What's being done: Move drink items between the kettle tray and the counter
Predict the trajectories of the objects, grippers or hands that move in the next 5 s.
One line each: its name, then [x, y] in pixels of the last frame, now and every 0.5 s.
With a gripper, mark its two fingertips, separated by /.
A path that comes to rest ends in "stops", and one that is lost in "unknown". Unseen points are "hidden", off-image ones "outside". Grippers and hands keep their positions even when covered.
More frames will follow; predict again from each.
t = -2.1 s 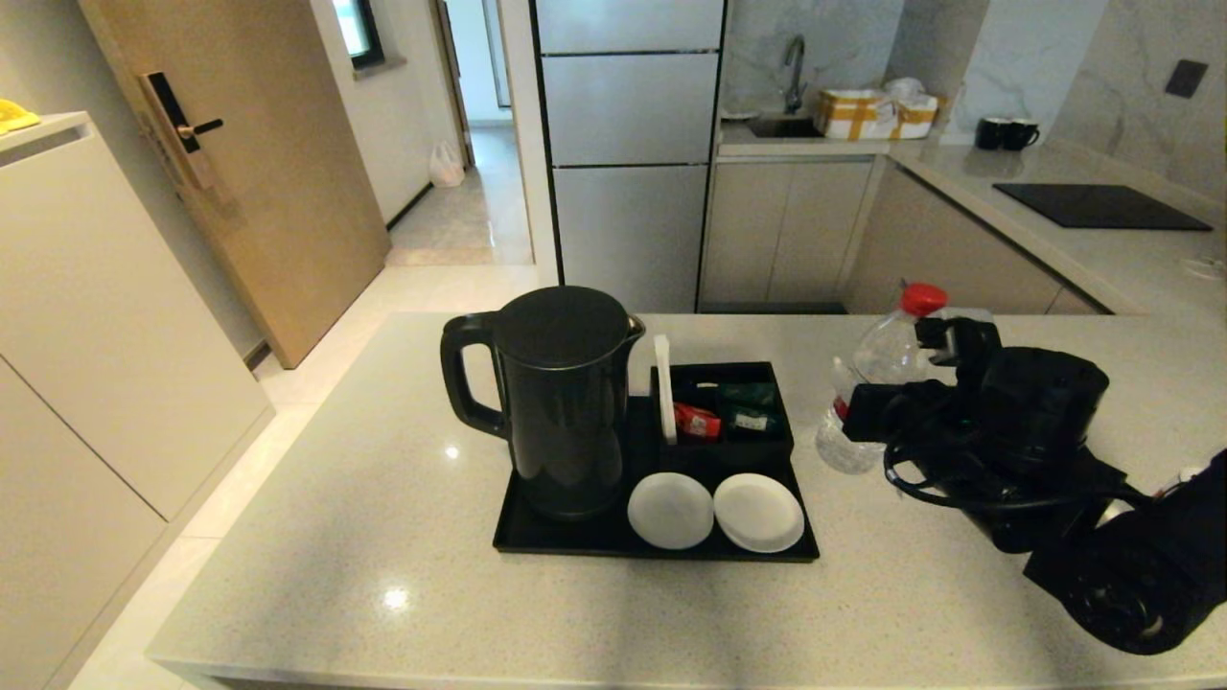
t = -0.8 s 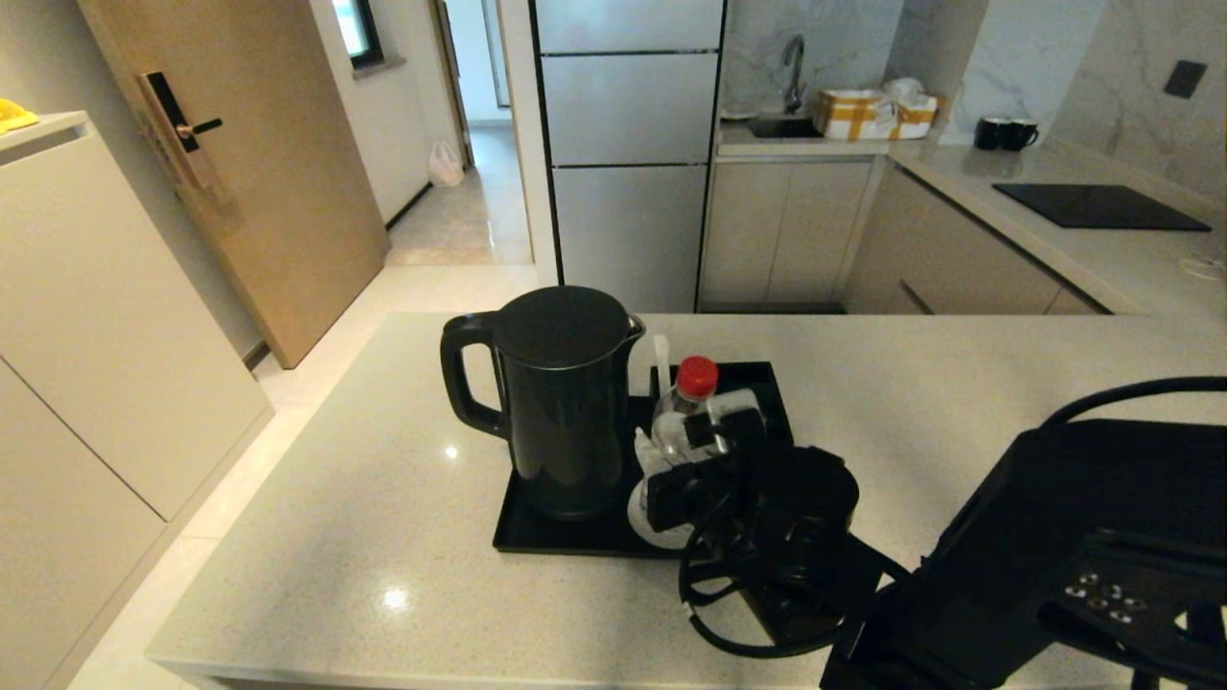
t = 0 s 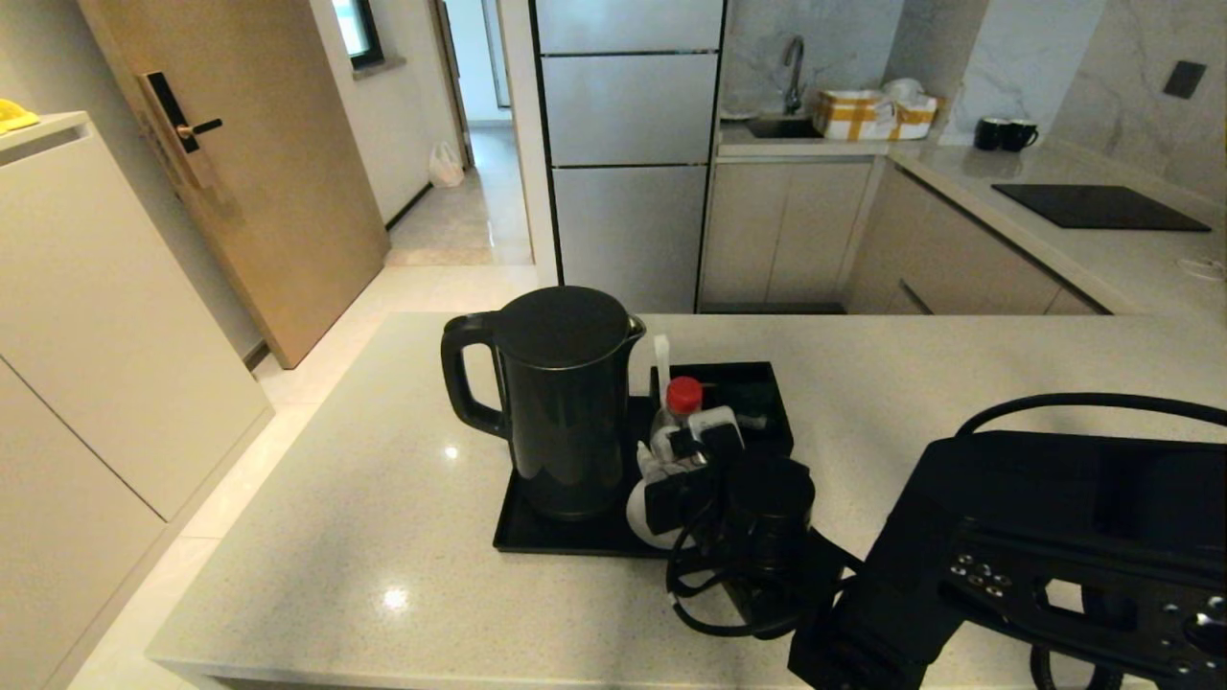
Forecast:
robot's right gripper: [641, 458]/[682, 445] [640, 462]/[680, 450] [638, 468]/[694, 450] [629, 467]/[702, 445] [633, 466]/[715, 441] [664, 442]/[759, 415] [781, 370]/[869, 357] [1170, 338]/[1176, 338] outside outside [1175, 548]/[1178, 549]

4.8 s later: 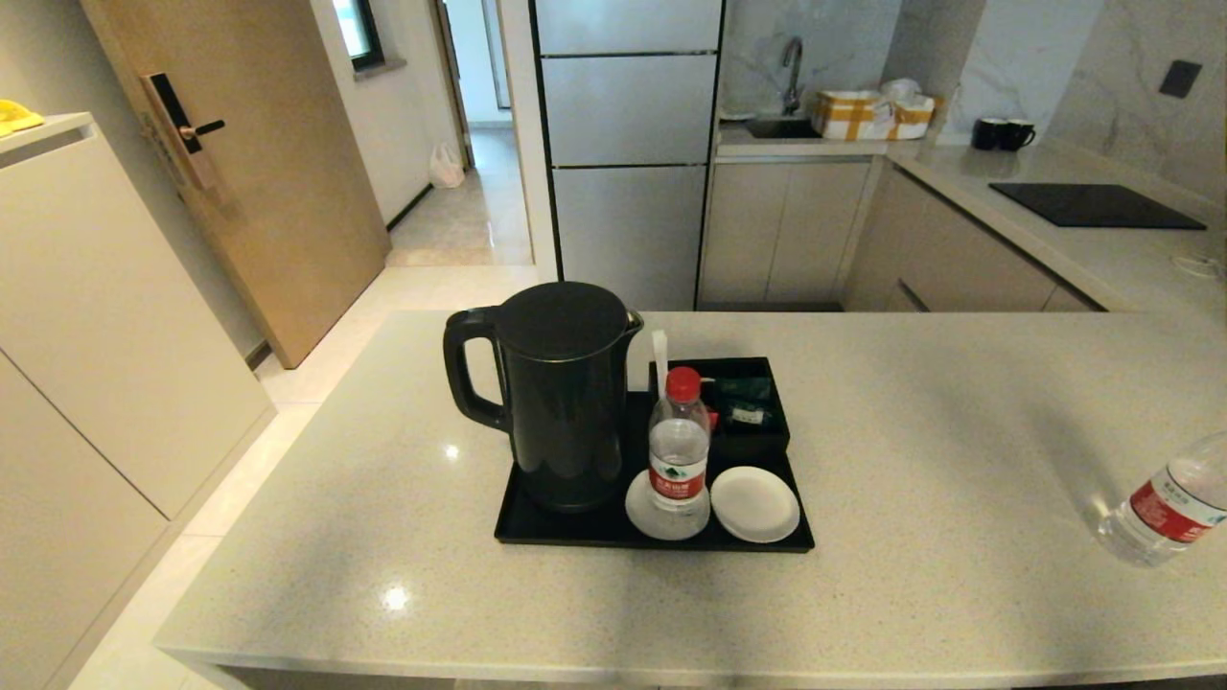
robot's right gripper: outside [1151, 543]/[1154, 544] outside [1219, 512]/outside [1196, 492]/outside [1176, 522]/outside [1139, 515]/outside [1102, 495]/[1214, 516] [1086, 486]/[1194, 505] [1075, 488]/[1181, 506] [1070, 488]/[1175, 505]

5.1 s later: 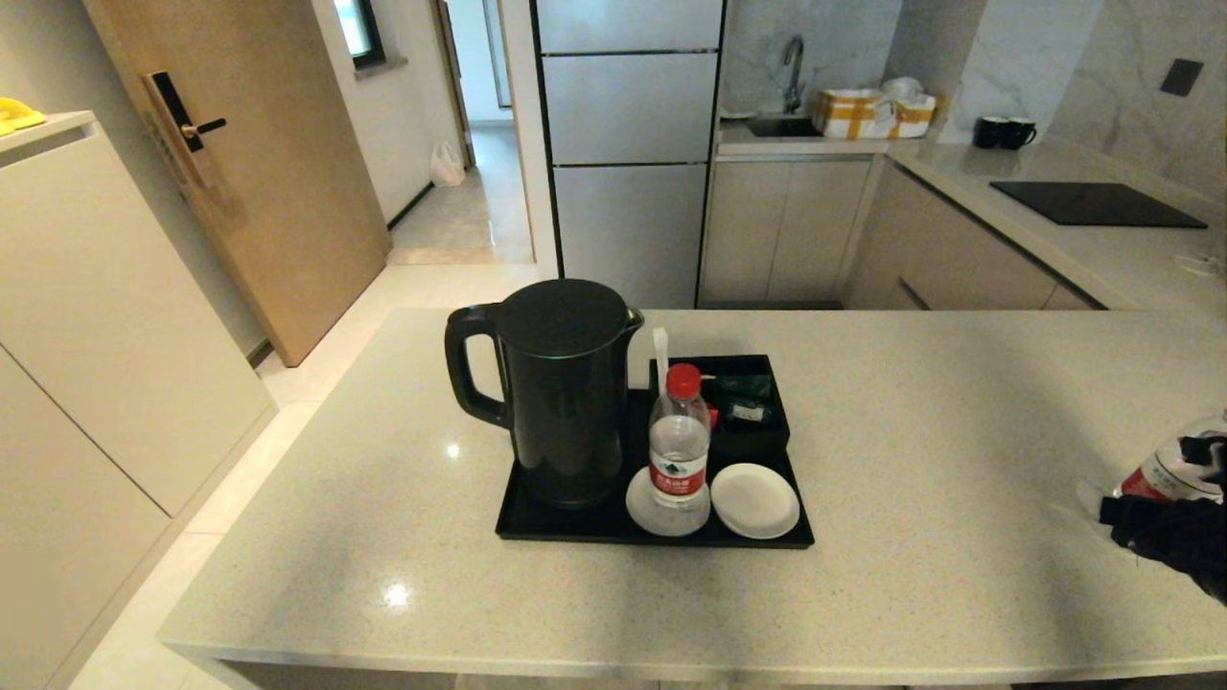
clear water bottle with red cap: [1171, 481] [1161, 472] [1134, 424] [999, 371] [835, 399] [779, 439] [771, 451] stops
robot's right gripper: [1071, 488]/[1175, 505] [1098, 492]/[1152, 500] [1086, 455]/[1138, 463] [909, 403]/[958, 400] [775, 434]/[822, 429] [736, 462]/[779, 457] [735, 475]/[777, 470] [736, 485]/[777, 477] [734, 480]/[775, 473] [725, 485]/[791, 473] [735, 475]/[817, 460]

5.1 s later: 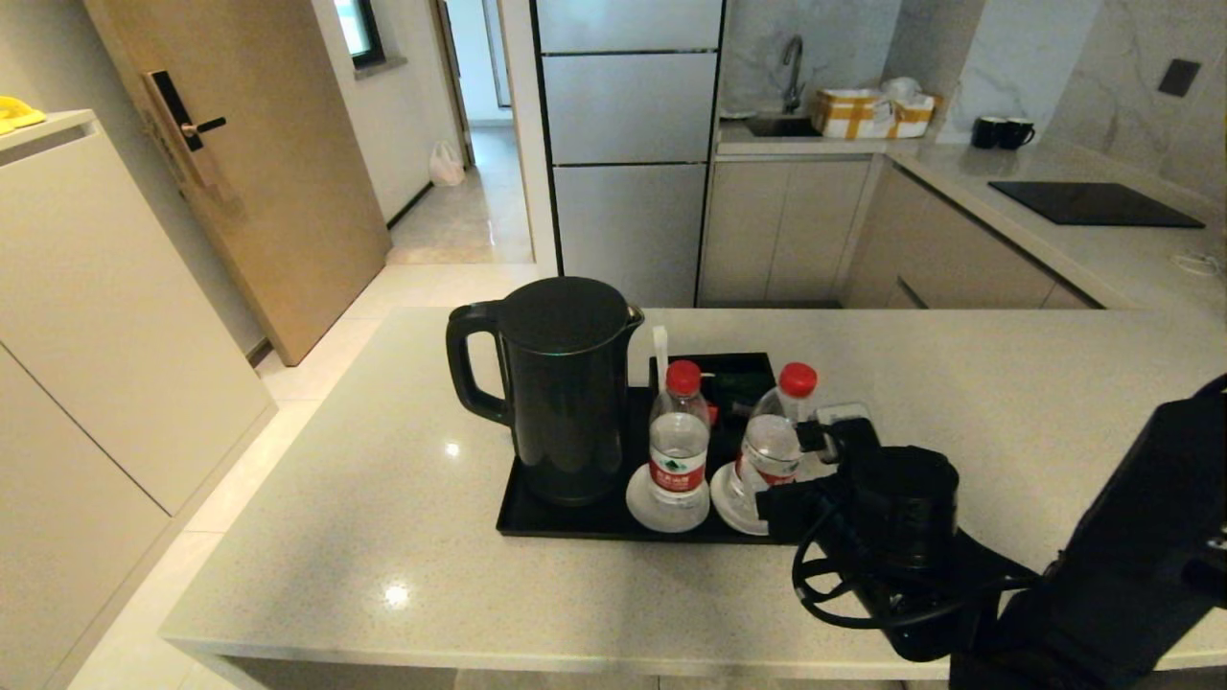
robot's right gripper: [744, 475]/[830, 458] [790, 469]/[891, 451] [985, 443]/[1096, 442] outside outside outside outside outside stops

